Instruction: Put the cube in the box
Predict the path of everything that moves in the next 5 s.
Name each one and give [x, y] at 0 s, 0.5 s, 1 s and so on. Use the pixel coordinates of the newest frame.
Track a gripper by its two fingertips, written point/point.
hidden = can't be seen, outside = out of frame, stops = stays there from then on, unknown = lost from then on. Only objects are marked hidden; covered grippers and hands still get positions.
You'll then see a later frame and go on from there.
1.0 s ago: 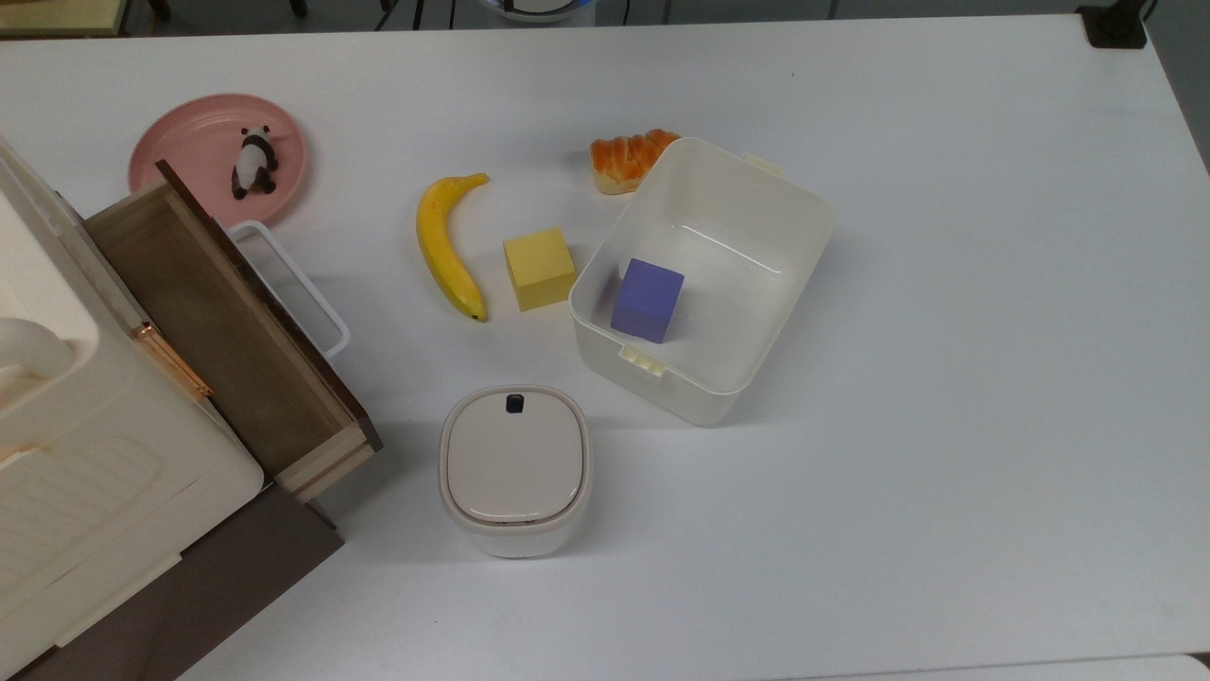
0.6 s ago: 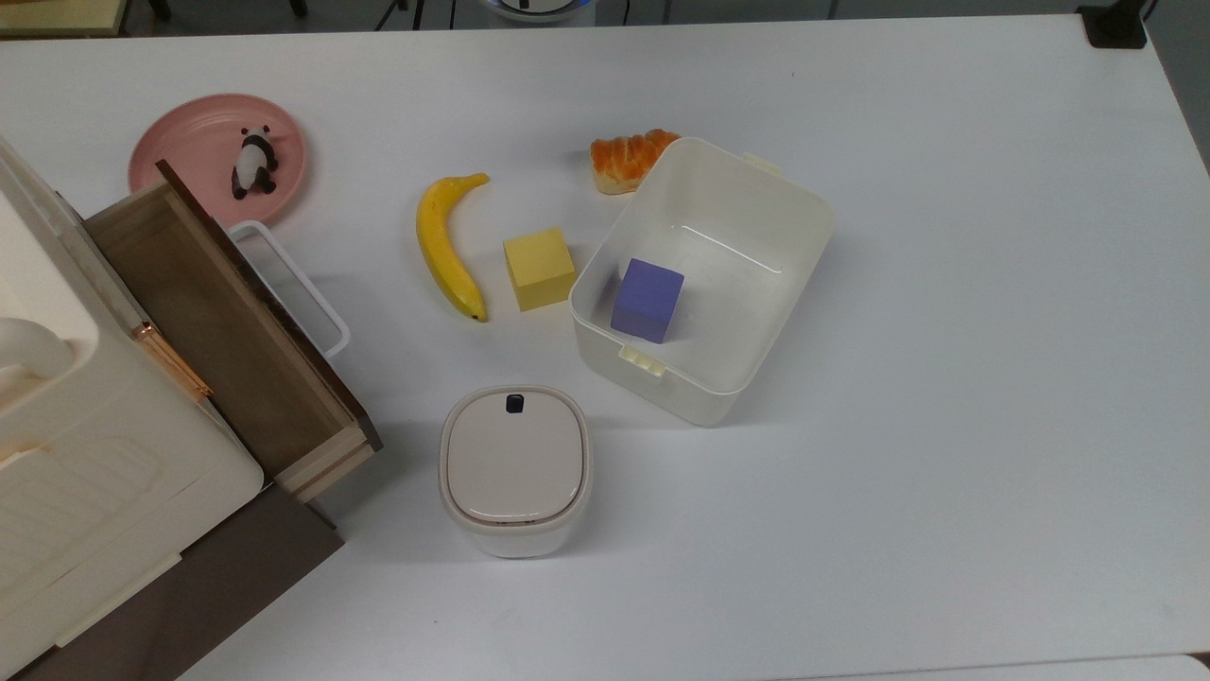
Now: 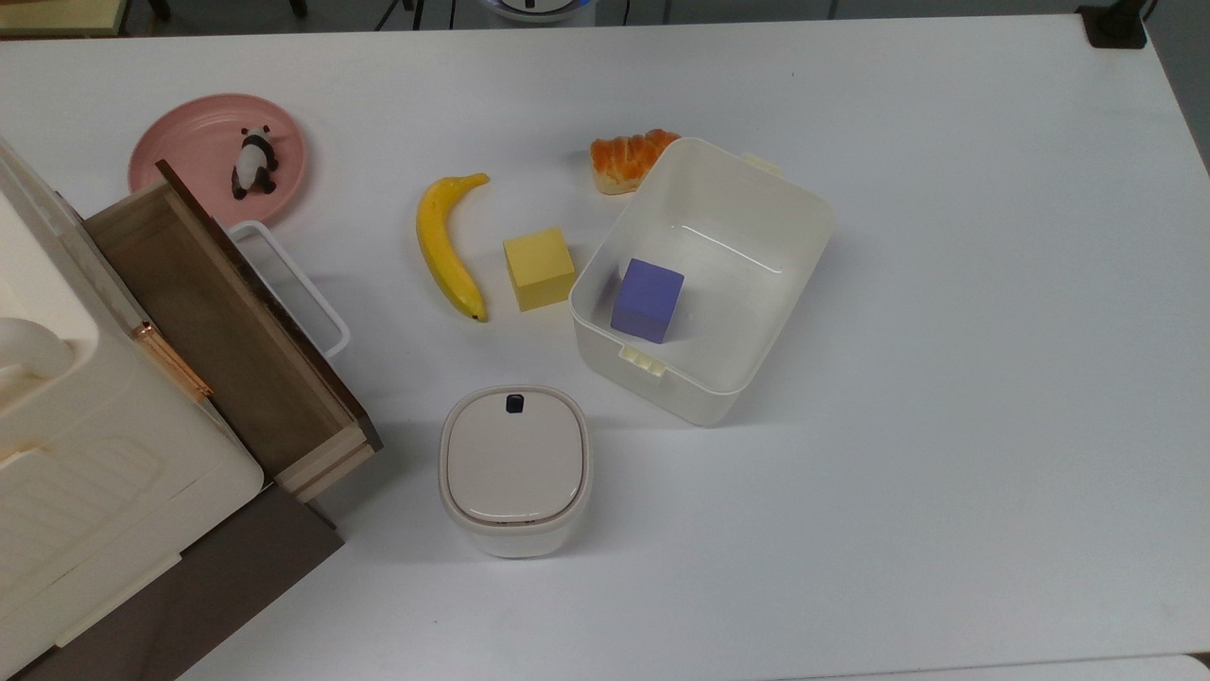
gripper: [414, 4]/[524, 2] [417, 11]/outside [446, 86]/[539, 50] [479, 142]/[551, 91] [495, 183]/[564, 133] [519, 232]/[582, 180] [529, 235]/[598, 190] [526, 245]/[602, 211] [500, 277]/[574, 247] [495, 282]/[567, 253] [505, 283]/[549, 265]

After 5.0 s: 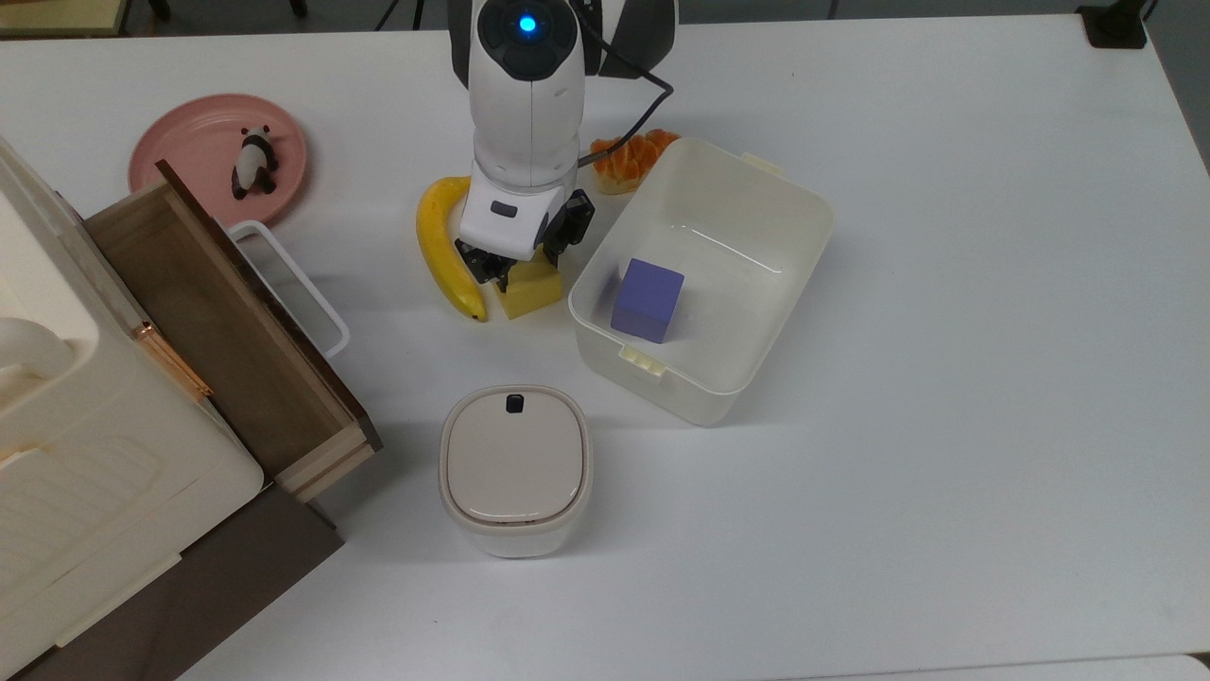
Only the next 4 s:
yellow cube: [527, 280] [489, 254] [533, 243] [588, 226] [645, 215] [661, 287] [652, 324] stops
purple cube: [647, 301] [647, 301] [653, 303] [658, 306] [660, 306] [673, 302] stops
gripper: [504, 283]/[549, 264] [461, 262]/[511, 248] [488, 241]/[538, 226] [568, 229]/[616, 210] [623, 214]/[669, 193] [641, 213]/[717, 174] [630, 203]/[712, 169] [546, 110]/[647, 103] [445, 77]/[550, 91]

